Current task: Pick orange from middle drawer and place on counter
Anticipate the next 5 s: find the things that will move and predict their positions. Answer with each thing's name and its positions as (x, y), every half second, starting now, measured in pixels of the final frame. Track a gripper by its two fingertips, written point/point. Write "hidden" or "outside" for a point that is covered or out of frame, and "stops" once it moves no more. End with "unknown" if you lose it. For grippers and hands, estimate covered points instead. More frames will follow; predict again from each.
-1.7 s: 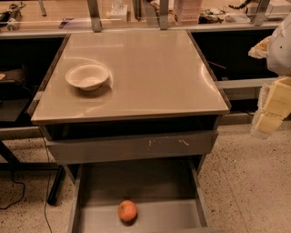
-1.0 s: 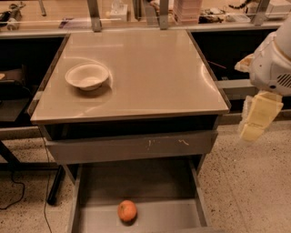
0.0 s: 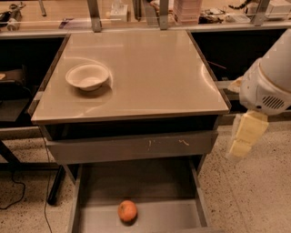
robot gripper: (232, 159)/(228, 88) (206, 183)/(208, 118) (197, 191)/(201, 128) (178, 201)/(181, 140) (166, 206)/(169, 147) (159, 211)/(162, 153) (148, 219)/(151, 163) (138, 223)/(143, 169) (134, 227)/(140, 174) (128, 231)/(135, 181) (124, 231)/(133, 182)

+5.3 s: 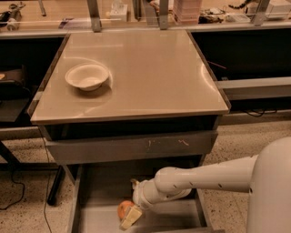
orange: (127, 211) (127, 211) (127, 211) (127, 211) (127, 211) (127, 211) (127, 211) (127, 211) (127, 209) (131, 204) (140, 196)
robot gripper: (122, 228)/(131, 181) (121, 230)/(130, 182) (120, 231)/(129, 184) (120, 231)/(129, 186) (119, 231)/(128, 187) (118, 230)/(126, 190) (116, 222)/(121, 198) (117, 222)/(121, 200) (116, 220)/(121, 200) (120, 214)/(125, 195) (127, 207)/(134, 187)

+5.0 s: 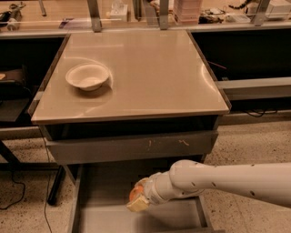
orange: (140, 196) (145, 189) (145, 187) (149, 176) (151, 162) (152, 152) (155, 134) (156, 114) (156, 96) (155, 84) (151, 79)
robot gripper: (127, 207)/(134, 187) (132, 200)/(140, 180) (132, 198)/(140, 178) (134, 187)/(143, 167) (135, 173)/(145, 152) (135, 163)/(146, 141) (137, 146)/(148, 123) (139, 124)/(149, 103) (140, 106)/(150, 85) (140, 92)/(149, 73) (137, 87)/(145, 69)

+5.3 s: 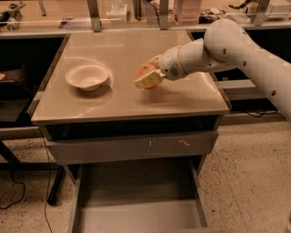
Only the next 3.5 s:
orange: (149, 76) (146, 78) (145, 78) (145, 78) (144, 78) (143, 77) stops
robot gripper: (135, 83)/(142, 66) (133, 82)/(140, 68) (132, 82)/(139, 68) (132, 82)/(138, 68) (131, 83)/(138, 68) (132, 88)/(143, 63) (133, 90)/(150, 54) (133, 86)/(151, 49)

